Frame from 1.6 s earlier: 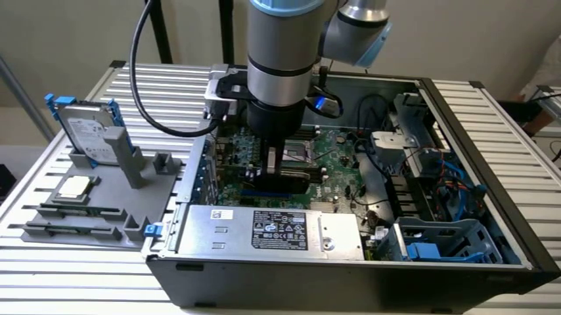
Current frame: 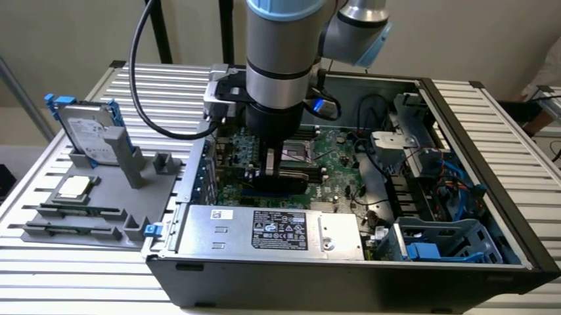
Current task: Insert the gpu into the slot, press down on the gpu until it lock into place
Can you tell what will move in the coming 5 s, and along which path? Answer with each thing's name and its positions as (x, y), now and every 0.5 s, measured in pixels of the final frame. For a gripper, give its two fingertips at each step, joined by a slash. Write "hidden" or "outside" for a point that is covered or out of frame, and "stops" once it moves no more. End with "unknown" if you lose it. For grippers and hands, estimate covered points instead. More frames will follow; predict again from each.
gripper: (268, 172)/(268, 180) (268, 173)/(267, 181) (267, 173)/(267, 181) (267, 173)/(266, 181) (266, 174)/(266, 182) (266, 174)/(266, 182) (266, 169)/(266, 180) (266, 160)/(266, 171) (266, 159)/(266, 165) stops

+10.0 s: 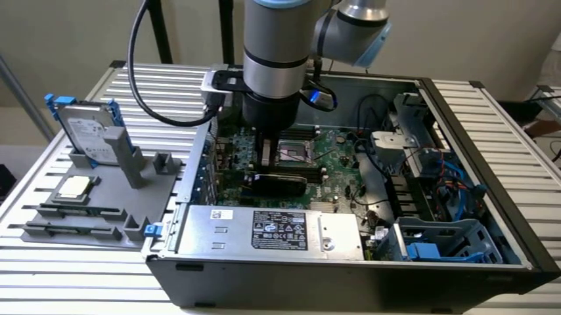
gripper: (264, 170)/(264, 170) (263, 166)/(263, 166) (258, 166)/(258, 166) (253, 168)/(253, 168) (247, 168)/(247, 168) (242, 168)/(242, 168) (240, 167)/(240, 167) (238, 165)/(238, 165) (236, 165)/(236, 165) (233, 165)/(233, 165) (231, 165)/(231, 165)

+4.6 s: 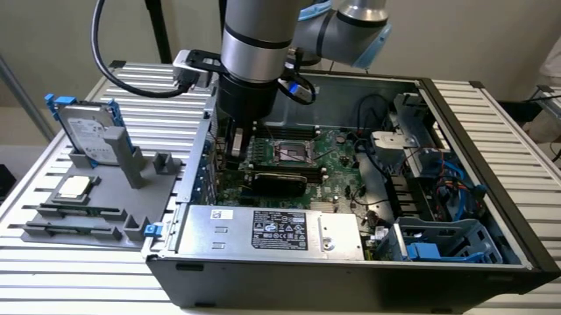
gripper: (233, 165)/(233, 165) (231, 164)/(231, 165) (229, 162)/(229, 162) (226, 159)/(226, 160) (224, 157)/(224, 157) (223, 157)/(223, 157) stops

